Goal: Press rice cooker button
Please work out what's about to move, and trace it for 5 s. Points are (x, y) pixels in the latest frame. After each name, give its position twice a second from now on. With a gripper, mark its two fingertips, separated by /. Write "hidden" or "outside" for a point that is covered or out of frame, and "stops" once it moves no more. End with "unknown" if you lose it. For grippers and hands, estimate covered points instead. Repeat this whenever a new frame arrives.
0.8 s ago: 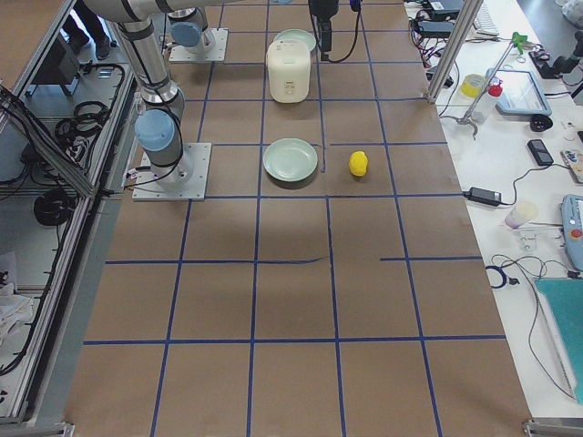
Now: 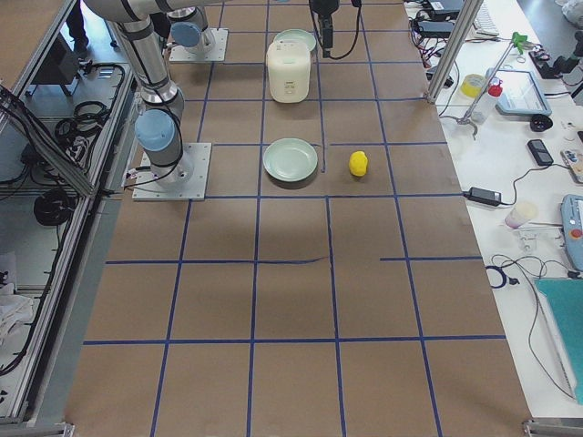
robot gripper: (326, 57)/(326, 55) (318, 50)/(318, 47) (309, 46)/(310, 44) (301, 49)/(301, 47) (292, 51)/(293, 50) (290, 54)/(291, 53) (289, 57)/(289, 56) stops

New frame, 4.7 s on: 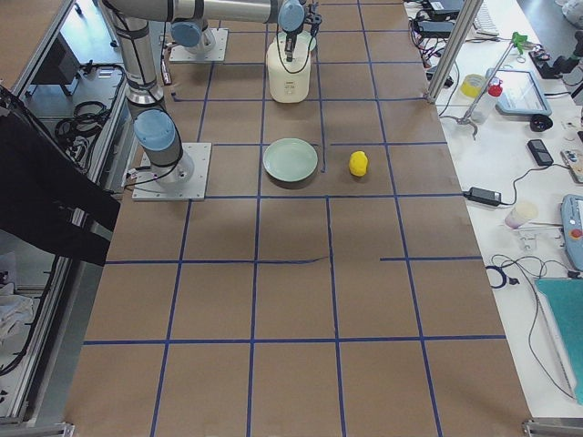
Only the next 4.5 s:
white rice cooker: (289, 71) (289, 71) (289, 71) (289, 70) (289, 68) (289, 62) (289, 57) stops
robot gripper: (289, 62)/(290, 61) (289, 62)/(290, 61) (289, 62)/(290, 61) (290, 61)/(291, 60) (294, 59)/(295, 58) (304, 57)/(305, 56) (315, 55)/(316, 53) (323, 54)/(324, 53) (327, 56)/(328, 54) (330, 57)/(331, 56)

